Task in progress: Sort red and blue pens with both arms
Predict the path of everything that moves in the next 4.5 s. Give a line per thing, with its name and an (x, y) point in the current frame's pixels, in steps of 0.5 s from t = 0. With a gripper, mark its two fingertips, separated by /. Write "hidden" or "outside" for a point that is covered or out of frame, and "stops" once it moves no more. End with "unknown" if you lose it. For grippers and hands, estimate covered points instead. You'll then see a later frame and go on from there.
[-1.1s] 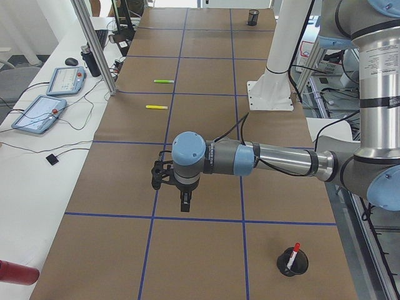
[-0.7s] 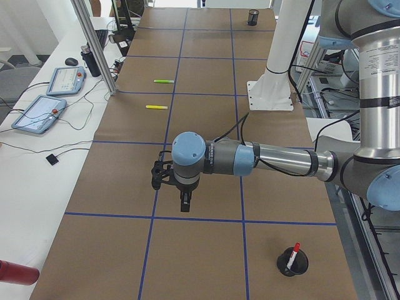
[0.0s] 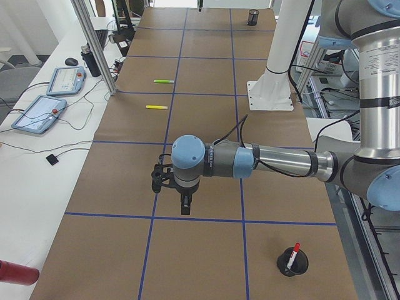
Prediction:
left gripper: (186, 214)/(186, 212) (185, 215)/(185, 213) (185, 216)/(185, 214) (187, 222)/(187, 220) (188, 228)/(188, 226) stops

